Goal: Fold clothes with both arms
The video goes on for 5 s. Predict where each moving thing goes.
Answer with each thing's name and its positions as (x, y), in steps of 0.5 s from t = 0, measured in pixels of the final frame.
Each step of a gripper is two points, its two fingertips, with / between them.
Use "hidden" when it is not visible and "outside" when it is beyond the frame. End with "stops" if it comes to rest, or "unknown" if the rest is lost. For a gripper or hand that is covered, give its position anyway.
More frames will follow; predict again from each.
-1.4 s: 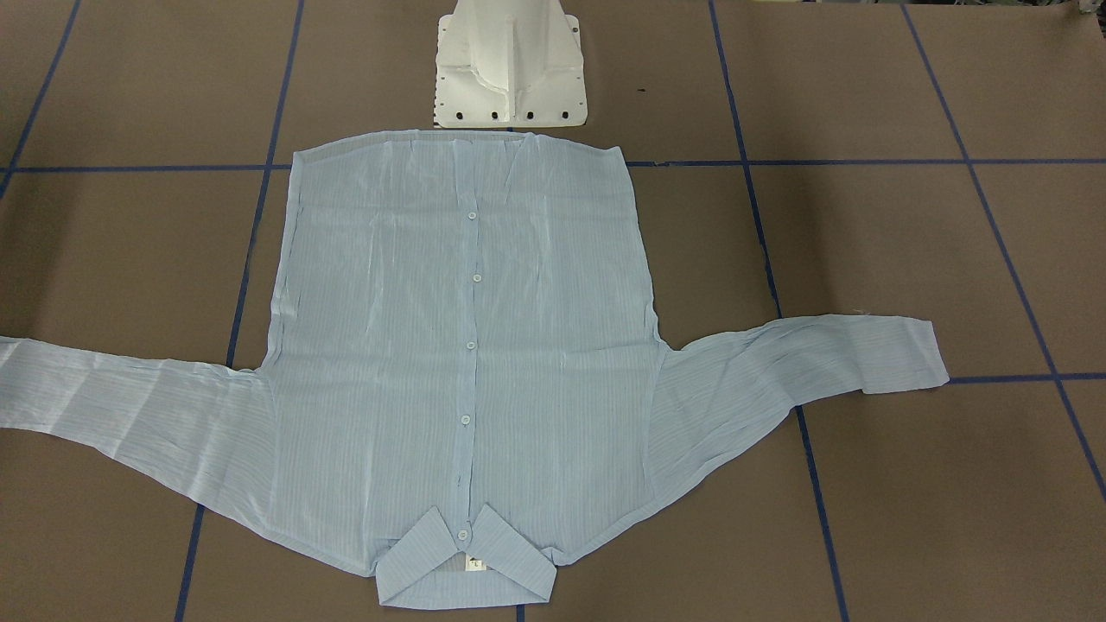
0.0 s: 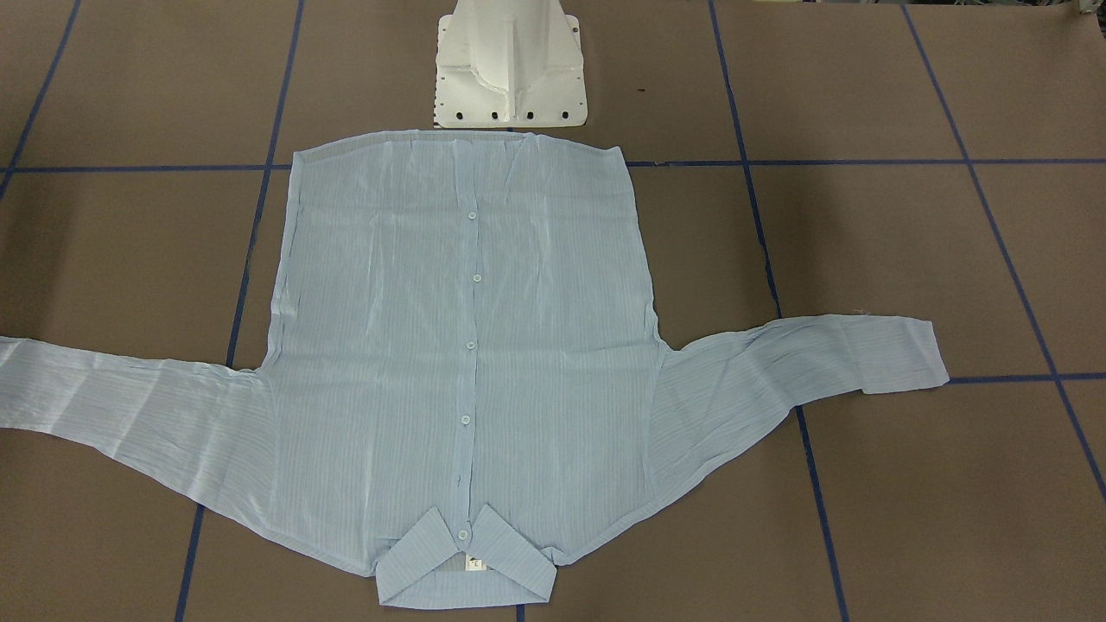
robot's right gripper: outside outside outside outside outside outside outside outside outside outside (112, 391)/(111, 391)

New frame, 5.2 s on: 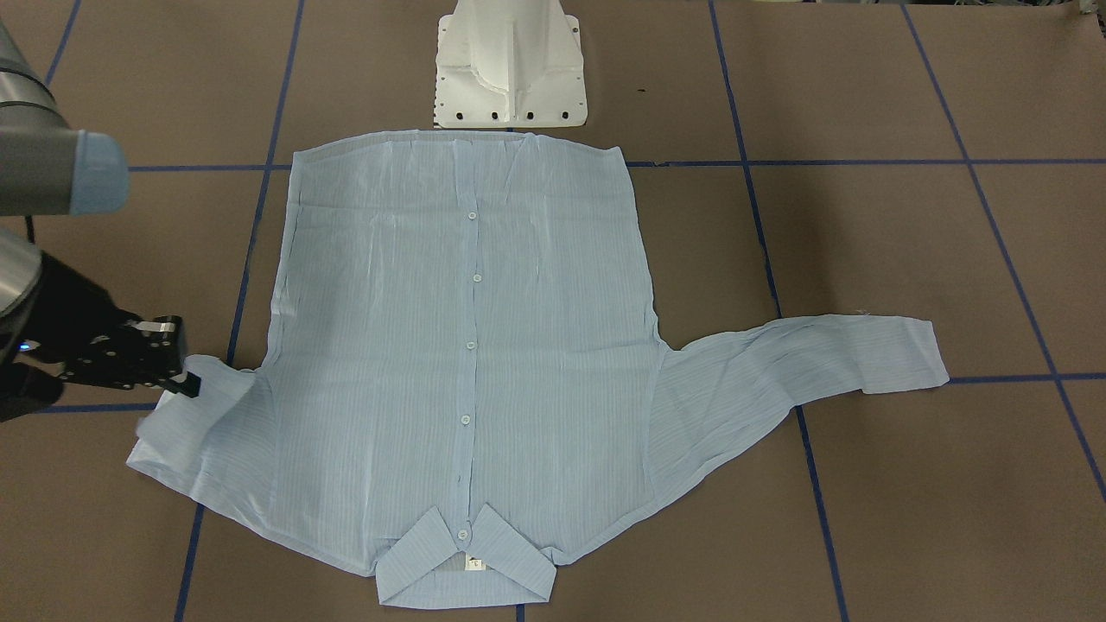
robot's left gripper: outside outside outside outside outside (1087, 332)/(1023, 329) (996, 333)/(942, 334) (967, 351)/(923, 352) (961, 365)/(924, 367) stops
robot's right gripper: (193, 390)/(192, 390) (421, 373)/(420, 373) (515, 387)/(515, 387) (595, 402)/(568, 411) (633, 380)/(568, 401) (564, 357)/(492, 366) (447, 362)/(370, 371) (418, 361)/(341, 370) stops

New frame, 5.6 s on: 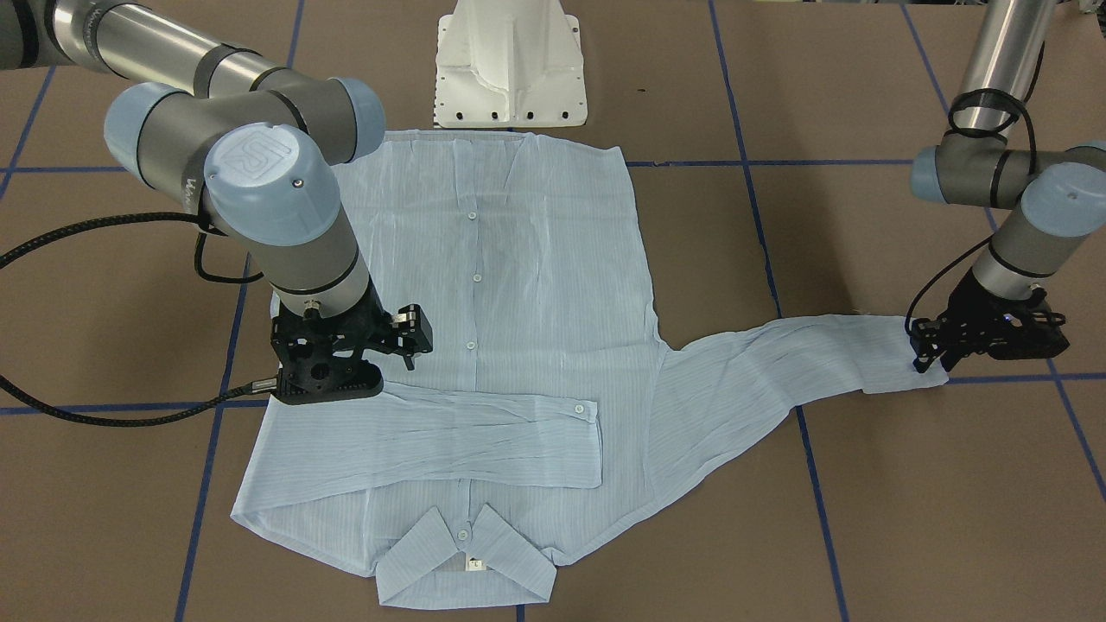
light blue button-up shirt: (501, 366) (501, 366) (501, 366) (501, 366) (501, 366) (494, 366) (488, 365) (482, 365) (473, 364) (465, 363) (463, 363)
robot's left gripper: (945, 369)/(919, 370) (943, 368)/(920, 368) (940, 368)/(921, 368) (940, 368)/(920, 368) (937, 366)/(923, 366) (928, 362)/(927, 362) (879, 369)/(879, 369) (726, 358)/(725, 359) (598, 317)/(597, 317) (533, 308)/(532, 308) (527, 310)/(527, 310)
robot's right gripper: (408, 363)/(331, 371) (406, 364)/(328, 372) (402, 366)/(324, 374) (397, 368)/(320, 375) (395, 368)/(317, 375) (388, 366)/(310, 372) (343, 364)/(265, 372) (228, 371)/(144, 384) (118, 367)/(29, 386) (99, 364)/(10, 383) (97, 363)/(9, 382)

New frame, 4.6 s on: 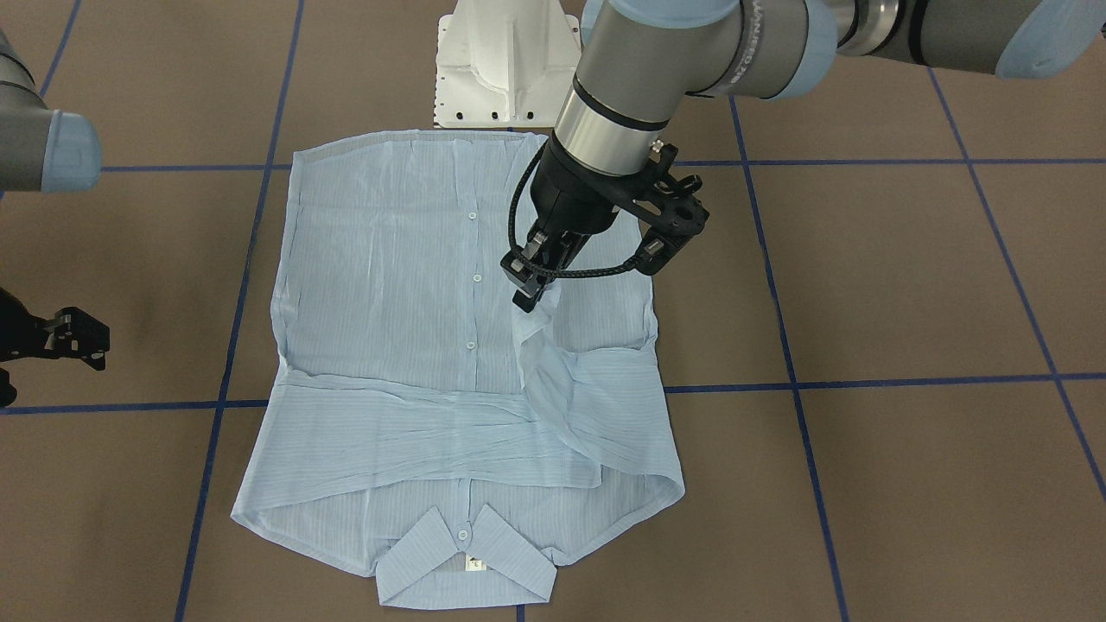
robot's left gripper: (526, 306)/(525, 306) (525, 309)/(525, 310) (509, 322)/(509, 322) (475, 339)/(475, 340) (416, 350)/(416, 350) (369, 323)/(348, 335) (378, 296)/(324, 317) (490, 248)/(432, 258) (597, 211)/(539, 214) (645, 199)/(588, 198) (647, 198)/(590, 197)
robot's right gripper: (98, 364)/(10, 382) (97, 363)/(9, 381) (97, 363)/(8, 381) (98, 363)/(9, 381) (105, 360)/(18, 378) (110, 358)/(24, 377) (115, 351)/(30, 372) (176, 301)/(96, 314) (280, 207)/(212, 212) (332, 168)/(275, 167) (331, 172)/(277, 167)

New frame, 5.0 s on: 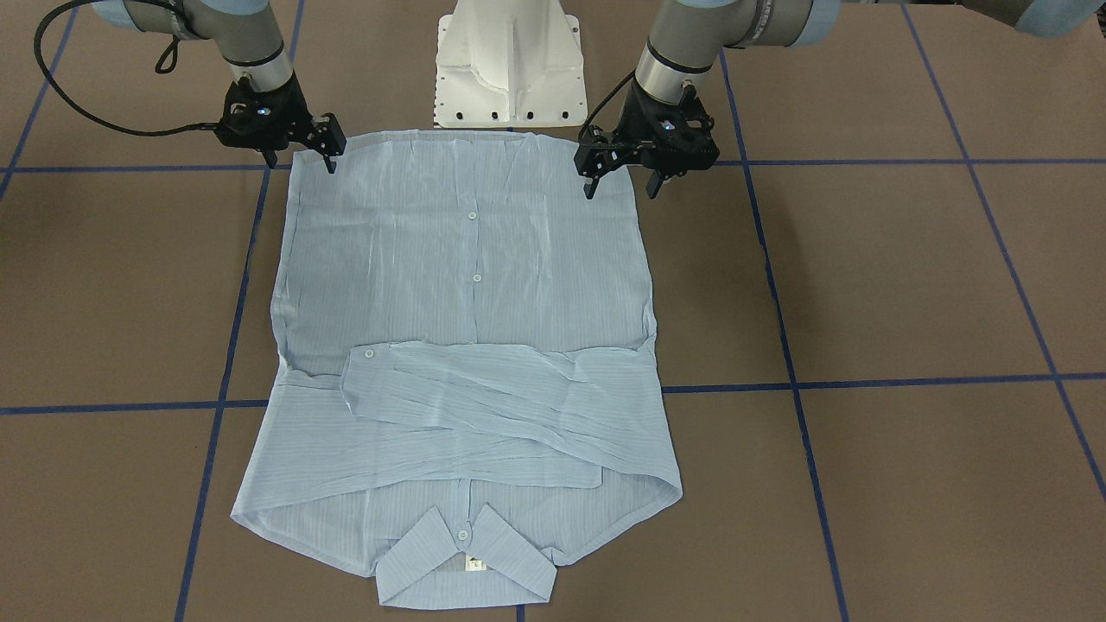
robot's left gripper: (647, 198)/(590, 197) (646, 198)/(589, 197) (646, 198)/(589, 198) (644, 198)/(587, 197) (645, 198)/(587, 197) (644, 197)/(586, 196) (643, 196)/(586, 195) (644, 196)/(586, 195) (650, 189)/(596, 192) (632, 153)/(588, 161) (627, 146)/(591, 155)
robot's right gripper: (331, 172)/(276, 167) (325, 173)/(275, 167) (322, 167)/(281, 162) (312, 165)/(277, 161) (311, 163)/(283, 160) (306, 164)/(284, 162) (302, 165)/(288, 163) (303, 162)/(303, 162) (318, 157)/(317, 157) (321, 161)/(321, 161) (325, 163)/(325, 163)

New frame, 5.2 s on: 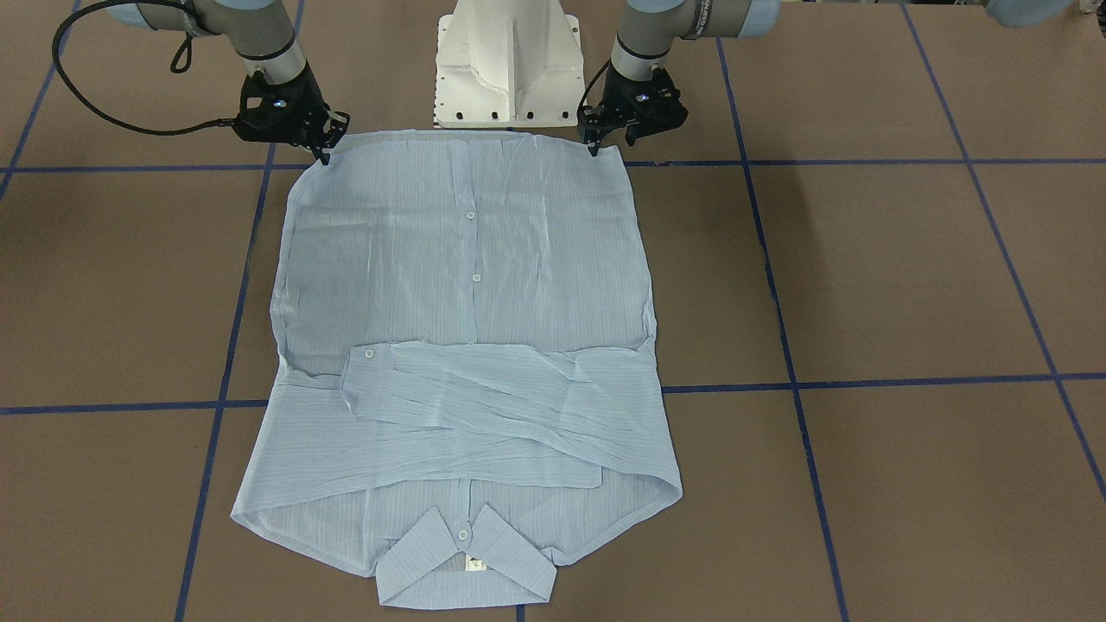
robot's left gripper: (628, 147)/(592, 156) (626, 150)/(596, 158) (628, 154)/(602, 161) (623, 156)/(605, 160) (618, 160)/(611, 162) (611, 160)/(610, 160) (613, 163)/(612, 164) (615, 165)/(615, 165) (617, 163)/(616, 163) (617, 163)/(616, 163) (633, 184)/(633, 184)
robot's right gripper: (325, 163)/(325, 163) (325, 164)/(325, 164) (324, 165)/(324, 165) (322, 167)/(322, 167) (321, 168)/(321, 168) (325, 172)/(324, 172) (317, 182)/(316, 182) (306, 186)/(306, 186) (301, 186)/(301, 186) (300, 187)/(299, 187) (295, 212)/(295, 212)

